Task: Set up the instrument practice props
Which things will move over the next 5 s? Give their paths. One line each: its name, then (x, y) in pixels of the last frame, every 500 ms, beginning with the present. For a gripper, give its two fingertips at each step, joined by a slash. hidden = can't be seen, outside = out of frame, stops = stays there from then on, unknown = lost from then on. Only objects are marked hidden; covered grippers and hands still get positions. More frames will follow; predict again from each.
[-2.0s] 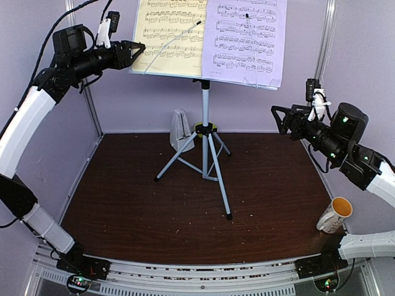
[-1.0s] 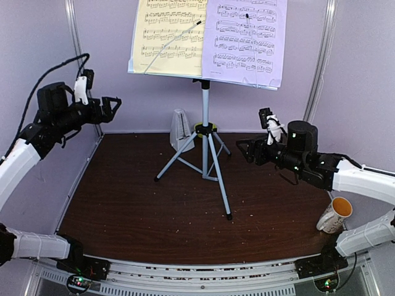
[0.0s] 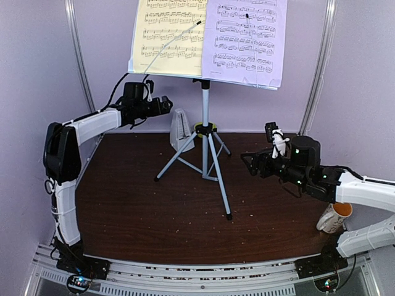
white metronome: (181, 131) (181, 131) (181, 131) (181, 131) (181, 131) (181, 131) (178, 132) (169, 134) (144, 146) (129, 162) (147, 177)
robot's left gripper: (155, 109)/(173, 105) (166, 109)/(185, 107) (166, 113)/(186, 113) (169, 123)/(185, 127) (166, 117)/(181, 122) (176, 103)/(188, 109) (178, 113)/(186, 117) (166, 114)/(172, 117) (141, 121)/(149, 123) (124, 138)/(133, 140) (128, 143)/(137, 147)
robot's right gripper: (242, 156)/(259, 152) (239, 158)/(256, 154) (237, 160)/(254, 156) (238, 160)/(255, 156) (238, 160)/(255, 155) (242, 159)/(259, 154) (244, 156)/(261, 151) (245, 155)/(263, 150) (247, 150)/(264, 146) stops

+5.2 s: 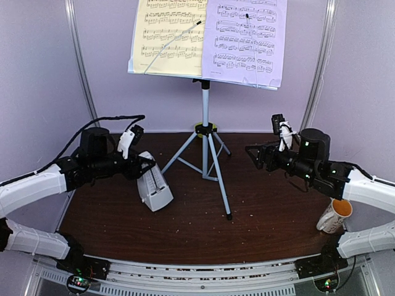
white metronome: (154, 183) (179, 196) (185, 199) stops
robot's left gripper: (146, 156)/(154, 162) (181, 171)/(189, 179) (182, 169)/(196, 180) (145, 170)/(163, 182) (143, 196)/(158, 211) (155, 202)/(167, 221) (163, 199)/(173, 221) (166, 196)/(176, 217) (167, 199)/(175, 217) (168, 201)/(174, 216) (169, 203)/(174, 215)
robot's right gripper: (246, 148)/(263, 144) (247, 150)/(263, 146) (242, 155)/(258, 150) (219, 158)/(239, 151) (177, 175)/(202, 165) (174, 182)/(197, 172) (178, 183)/(195, 174) stops

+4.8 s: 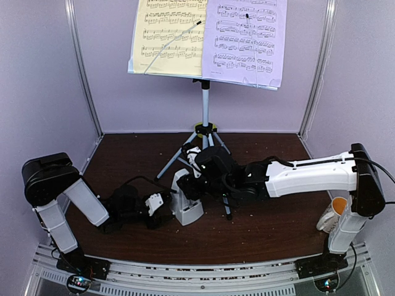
robot's left gripper: (168, 203)/(174, 216) (167, 199)/(175, 217) (170, 199)/(176, 215) (170, 201)/(176, 216) (171, 199)/(176, 216) (171, 201)/(176, 215) (171, 201)/(175, 215) (171, 200)/(175, 214) (161, 190)/(171, 209) (143, 185)/(155, 194) (145, 191)/(155, 195)
robot's right gripper: (179, 182)/(194, 175) (179, 182)/(193, 175) (181, 181)/(193, 175) (182, 181)/(193, 175) (182, 182)/(192, 175) (182, 182)/(192, 175) (181, 182)/(192, 175) (181, 182)/(192, 176) (177, 176)/(196, 164) (197, 206)/(210, 191) (192, 213)/(203, 195)

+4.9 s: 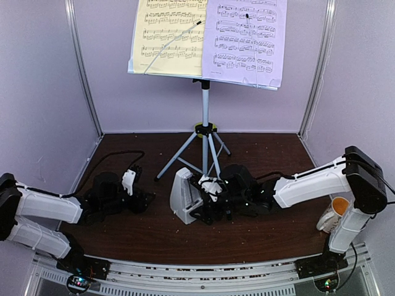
white metronome: (187, 197) (185, 197) (176, 202) (174, 203) (171, 204) (171, 204) (171, 204) (167, 202) (162, 192) (160, 188) (164, 183)
robot's left gripper: (145, 191)/(154, 196) (148, 192)/(157, 195) (159, 188)/(167, 190) (137, 164)/(156, 167) (125, 164)/(144, 170) (147, 182)/(171, 192) (158, 186)/(184, 192) (160, 188)/(178, 194) (159, 160)/(180, 170) (158, 160)/(178, 172) (161, 159)/(181, 170)
robot's right gripper: (191, 214)/(202, 197) (189, 214)/(200, 197) (181, 226)/(189, 208) (177, 234)/(185, 217) (189, 212)/(200, 199) (193, 211)/(204, 200) (193, 211)/(206, 199) (194, 209)/(206, 199) (189, 201)/(199, 193) (179, 196)/(188, 188) (177, 192)/(183, 187)

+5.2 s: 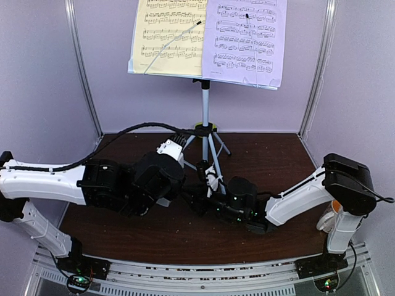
white metronome: (166, 181) (168, 181) (170, 182) (171, 183) (172, 183) (175, 183) (177, 183) (181, 188) (188, 192) (195, 198) (196, 200)
robot's left gripper: (161, 159)/(182, 170) (164, 159)/(184, 172) (166, 160)/(186, 173) (160, 164)/(180, 176) (163, 165)/(183, 177) (168, 167)/(187, 179) (170, 166)/(190, 178) (173, 172)/(192, 183) (181, 175)/(199, 183) (189, 181)/(206, 189) (191, 184)/(210, 193)
robot's right gripper: (179, 190)/(183, 188) (182, 190)/(186, 188) (185, 189)/(186, 188) (186, 190)/(186, 189) (189, 189)/(189, 189) (193, 191)/(193, 191) (195, 189)/(195, 189) (204, 179)/(208, 184) (215, 186)/(224, 189) (220, 188)/(234, 187) (222, 185)/(240, 184)

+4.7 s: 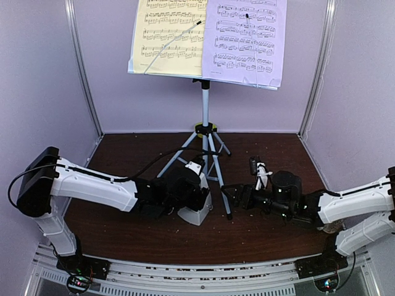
robot's left gripper: (190, 183)/(207, 191) (189, 176)/(212, 186) (181, 176)/(201, 184) (188, 178)/(201, 184) (189, 179)/(199, 185) (192, 180)/(201, 188) (197, 180)/(205, 189) (195, 177)/(206, 189) (193, 174)/(203, 185) (194, 178)/(201, 185) (193, 179)/(200, 187)
robot's right gripper: (223, 188)/(237, 187) (219, 179)/(238, 176) (208, 168)/(227, 165) (205, 171)/(224, 167) (205, 172)/(223, 168) (200, 176)/(217, 173) (201, 176)/(217, 174) stops

